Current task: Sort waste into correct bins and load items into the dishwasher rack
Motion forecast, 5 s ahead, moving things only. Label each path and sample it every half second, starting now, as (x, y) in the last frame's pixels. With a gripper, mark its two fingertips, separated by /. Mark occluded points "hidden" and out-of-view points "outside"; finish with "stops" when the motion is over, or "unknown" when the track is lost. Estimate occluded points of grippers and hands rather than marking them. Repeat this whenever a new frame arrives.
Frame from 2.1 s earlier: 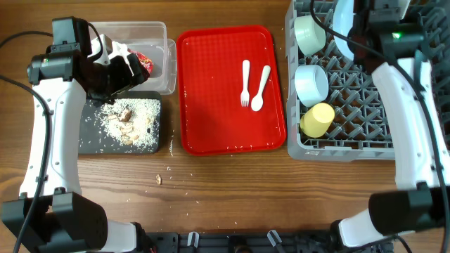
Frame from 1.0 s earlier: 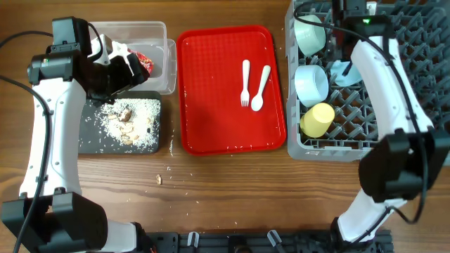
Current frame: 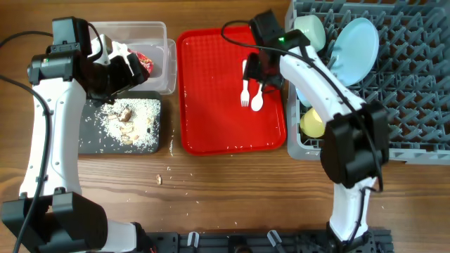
white plastic spoon: (261, 89) (262, 90) (270, 88) (310, 74) (375, 91) (365, 98) (355, 105) stops
white plastic fork: (245, 84) (245, 84) (245, 84) (245, 84) (245, 84) (245, 84) (245, 84) (245, 84) (248, 84) (253, 87) (279, 91)
robot's right gripper: (251, 76)/(270, 81) (261, 91)/(268, 93) (261, 96)/(263, 96) (337, 55)/(339, 56) (370, 92)/(374, 95) (350, 69)/(368, 79) (238, 60)/(258, 60) (239, 85)/(255, 85) (245, 84)/(254, 84) (254, 87)/(255, 87) (275, 58)/(277, 59)

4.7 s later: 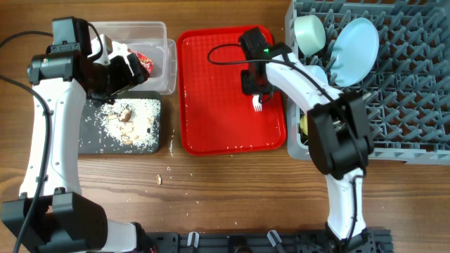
white plastic fork: (255, 89) (296, 92) (337, 96) (353, 101) (351, 106) stops
robot's right gripper: (256, 88)/(258, 88) (324, 56)/(326, 56) (360, 87)/(362, 88) (350, 97)/(352, 98) (356, 91)/(371, 101) (350, 85)/(382, 102) (339, 104)/(378, 118) (344, 71)/(386, 76) (317, 123)/(351, 121) (317, 129)/(351, 128) (317, 129)/(351, 128)

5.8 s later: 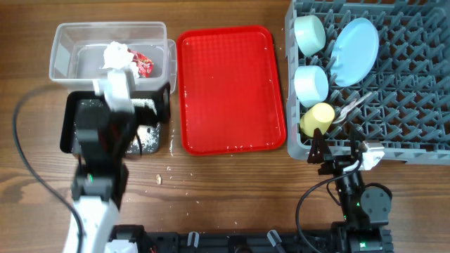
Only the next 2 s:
robot's left gripper: (131, 84)/(167, 88) (128, 127)/(163, 131) (126, 133)/(162, 136) stops

